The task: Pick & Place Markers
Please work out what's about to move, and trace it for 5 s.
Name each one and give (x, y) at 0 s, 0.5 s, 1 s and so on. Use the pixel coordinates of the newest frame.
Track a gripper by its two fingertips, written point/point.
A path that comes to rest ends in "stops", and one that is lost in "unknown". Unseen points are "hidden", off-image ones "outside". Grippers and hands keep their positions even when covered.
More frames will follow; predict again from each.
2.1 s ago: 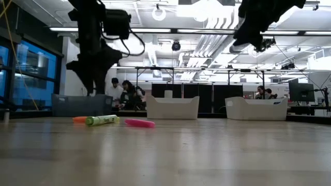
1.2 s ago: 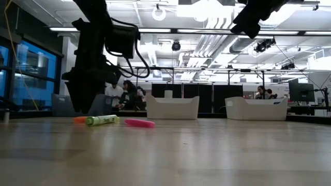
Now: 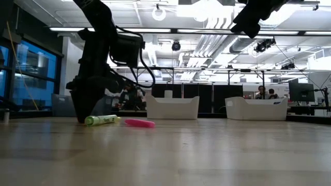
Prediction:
orange highlighter: (94, 120) (95, 120) (96, 118) (97, 115) (98, 111) (107, 100) (141, 63) (170, 25) (176, 16) stops
robot's left gripper: (79, 119)/(81, 119) (79, 119)/(80, 119) (79, 118)/(80, 118) (81, 110)/(82, 110) (81, 109)/(82, 110) (85, 104)/(86, 104) (128, 69)/(129, 69) (160, 36)/(161, 35) (168, 27)/(169, 26) stops
robot's right gripper: (233, 23)/(231, 29) (233, 22)/(231, 29) (232, 25)/(230, 31) (232, 25)/(230, 31) (232, 25)/(230, 31) (227, 28)/(225, 35) (203, 25)/(201, 33) (187, 10)/(185, 18) (184, 13)/(183, 20) (175, 4)/(173, 12) (173, 11)/(173, 15)

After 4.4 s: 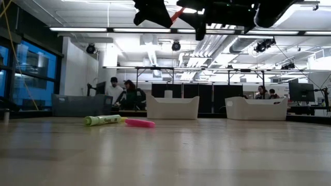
orange highlighter: (177, 15) (177, 16) (177, 17) (177, 17) (177, 17) (178, 18) (177, 15) (176, 12) (176, 11) (177, 11) (168, 23)
robot's left gripper: (168, 27)/(169, 26) (168, 27)/(169, 26) (168, 27)/(169, 26) (169, 27)/(174, 20) (172, 24)/(177, 17) (174, 21)/(175, 20) (174, 21)/(176, 19) (179, 24)/(182, 20) (180, 22)/(181, 21) (180, 22)/(181, 21) (168, 35)/(169, 34)
robot's right gripper: (177, 4)/(176, 12) (173, 10)/(172, 16) (174, 12)/(174, 13) (175, 14)/(175, 15) (175, 14)/(175, 15) (175, 13)/(175, 14) (176, 11)/(175, 12) (176, 4)/(176, 6) (176, 6)/(175, 7) (180, 3)/(178, 8) (193, 9)/(191, 18)

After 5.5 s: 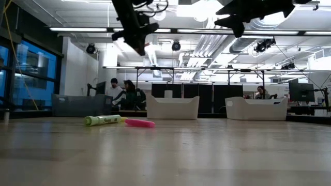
orange highlighter: (142, 47) (123, 61) (115, 68) (108, 75) (100, 82) (98, 93) (95, 105) (93, 114) stops
robot's left gripper: (141, 55)/(143, 55) (124, 69)/(126, 69) (112, 81)/(114, 81) (105, 88)/(107, 88) (102, 89)/(103, 89) (94, 97)/(96, 96) (90, 98)/(95, 97) (100, 97)/(107, 95) (115, 85)/(123, 83) (127, 80)/(136, 77) (132, 78)/(141, 74)
robot's right gripper: (214, 13)/(213, 21) (225, 21)/(225, 28) (226, 26)/(227, 32) stops

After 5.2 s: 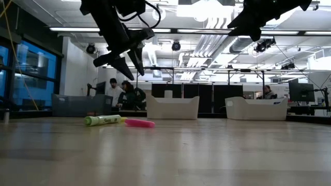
slim yellow highlighter: (112, 120) (112, 120) (112, 120) (112, 120) hidden hidden hidden hidden (125, 97) (119, 94) (109, 89)
thick yellow-green Sharpie highlighter: (102, 120) (102, 120) (102, 120) (102, 120) (106, 120) (110, 120) (114, 120) stops
pink highlighter: (140, 123) (140, 123) (140, 123) (140, 123) (142, 123) (145, 123) (148, 123) stops
robot's left gripper: (133, 78)/(142, 73) (125, 81)/(134, 77) (109, 98)/(118, 96) (104, 99)/(112, 99) (101, 112)/(108, 113) (100, 120)/(106, 121) (102, 120)/(105, 121) (103, 120)/(105, 120) (113, 103)/(114, 103) (114, 89)/(115, 89) (106, 76)/(108, 76)

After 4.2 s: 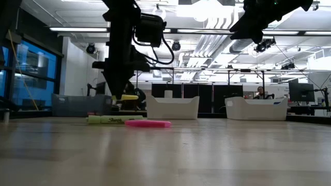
slim yellow highlighter: (125, 97) (114, 92) (104, 86) (96, 83) (93, 88) (90, 93) (89, 97) (87, 101) (84, 113) stops
robot's left gripper: (115, 96)/(116, 96) (111, 82)/(113, 82) (98, 75)/(100, 75) (88, 82)/(90, 83) (81, 92)/(83, 93) (84, 95)/(86, 96) (84, 97)/(86, 98) (83, 100)/(85, 101) (82, 100)/(86, 102) (83, 98)/(88, 100) (98, 93)/(102, 95)

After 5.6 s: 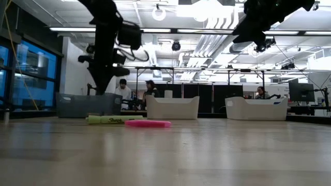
robot's left gripper: (99, 87)/(103, 89) (124, 66)/(126, 65) (120, 82)/(123, 80) (110, 97)/(114, 98) (101, 100)/(105, 102) (96, 103)/(100, 104) (85, 103)/(89, 105) (96, 100)/(100, 102) (112, 94)/(115, 94) (113, 91)/(116, 91) (121, 90)/(125, 85)

